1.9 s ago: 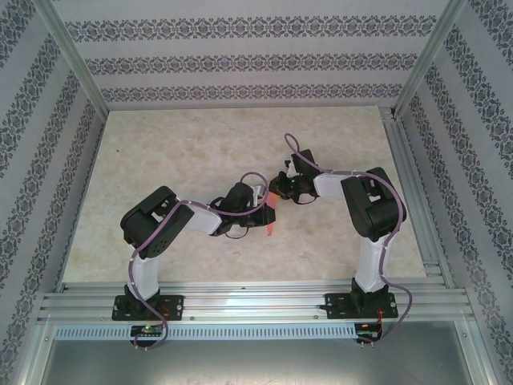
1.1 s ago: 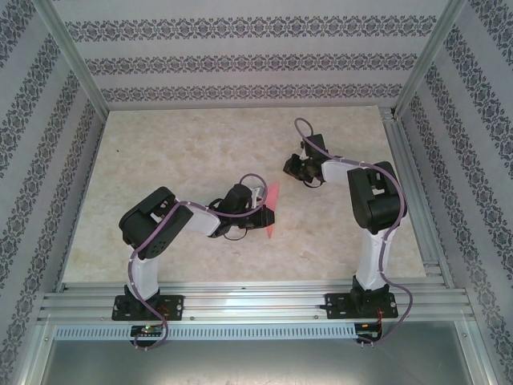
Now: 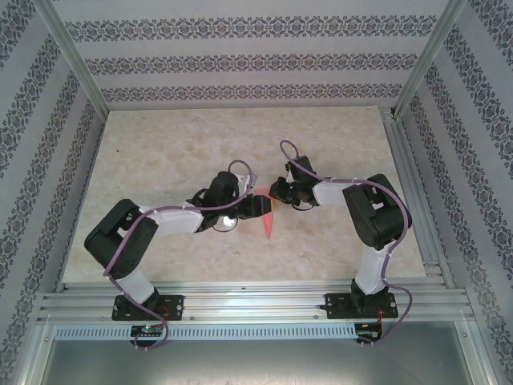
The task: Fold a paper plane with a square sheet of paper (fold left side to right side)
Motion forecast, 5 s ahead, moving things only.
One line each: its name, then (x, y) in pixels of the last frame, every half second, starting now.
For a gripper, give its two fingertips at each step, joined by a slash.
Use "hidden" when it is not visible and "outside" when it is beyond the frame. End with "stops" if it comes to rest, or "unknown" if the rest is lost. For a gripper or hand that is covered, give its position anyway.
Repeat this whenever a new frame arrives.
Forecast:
robot's left gripper: (266, 210)/(273, 208) (261, 197)/(263, 196) (261, 203)/(266, 201) (259, 204)/(264, 202) (263, 204)/(264, 203) stops
robot's right gripper: (270, 194)/(272, 195) (270, 194)/(272, 195) (269, 194)/(271, 195) (269, 194)/(271, 195) (269, 194)/(272, 195) (270, 208)/(272, 209) (263, 226)/(265, 227) (263, 229)/(265, 230) (263, 235)/(265, 236) (271, 248)/(274, 249) (264, 218)/(267, 219)

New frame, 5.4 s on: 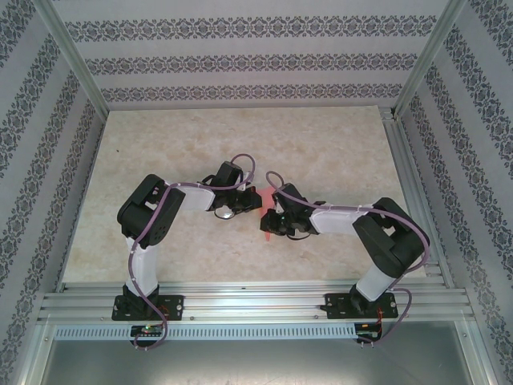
robot's left gripper: (262, 206)/(262, 206) (262, 206)/(262, 206) (262, 206)/(262, 206) (262, 206)/(262, 206) (262, 206)/(262, 206) (262, 206)/(263, 206) (255, 173)/(265, 170) (190, 199)/(204, 190) (189, 201)/(202, 191) (190, 201)/(203, 191) (208, 200)/(219, 191)
robot's right gripper: (261, 229)/(264, 230) (272, 218)/(275, 219) (266, 207)/(268, 208) (263, 213)/(265, 214) (264, 223)/(267, 224) (274, 229)/(280, 232) (297, 210)/(310, 211) (256, 209)/(272, 205) (267, 208)/(272, 206) (274, 200)/(274, 200) (274, 206)/(274, 206)

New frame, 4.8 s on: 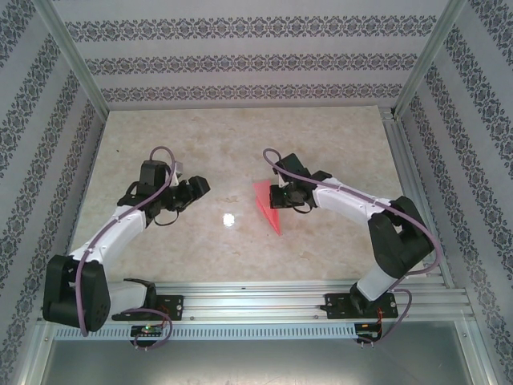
red folded paper plane: (267, 204) (274, 209) stops
robot's left gripper: (197, 198)/(210, 189) (236, 197)/(248, 190) (263, 186)/(273, 180) (269, 187)/(279, 183) (269, 188)/(278, 183) (269, 188)/(279, 183) (266, 190)/(277, 184) (262, 189)/(267, 187) (268, 194)/(269, 194) (266, 202)/(266, 202) (264, 205)/(264, 205)
robot's right gripper: (273, 201)/(273, 201) (279, 206)/(282, 206) (281, 206)/(285, 206) (280, 204)/(290, 204) (277, 220)/(289, 219) (276, 221)/(284, 220) (279, 223)/(284, 223) stops

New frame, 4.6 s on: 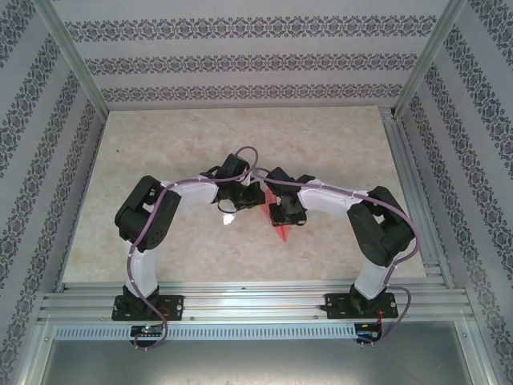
red folded paper plane: (276, 210) (276, 211) (276, 211) (276, 206) (277, 192) (278, 179) stops
robot's left gripper: (265, 203)/(265, 203) (263, 206)/(263, 206) (262, 209)/(262, 209) (262, 209)/(262, 209) (233, 175)/(244, 169) (192, 194)/(206, 187) (188, 199)/(202, 192) (188, 199)/(202, 192) (170, 191)/(189, 182) (135, 187)/(161, 178) (143, 186)/(173, 185)
robot's right gripper: (277, 223)/(283, 223) (278, 225)/(282, 224) (277, 225)/(282, 225) (276, 218)/(279, 217) (284, 206)/(284, 206) (279, 176)/(279, 176) (278, 181)/(280, 181) (277, 180)/(283, 179) (291, 161)/(310, 159) (345, 180)/(374, 187) (340, 168)/(368, 172)

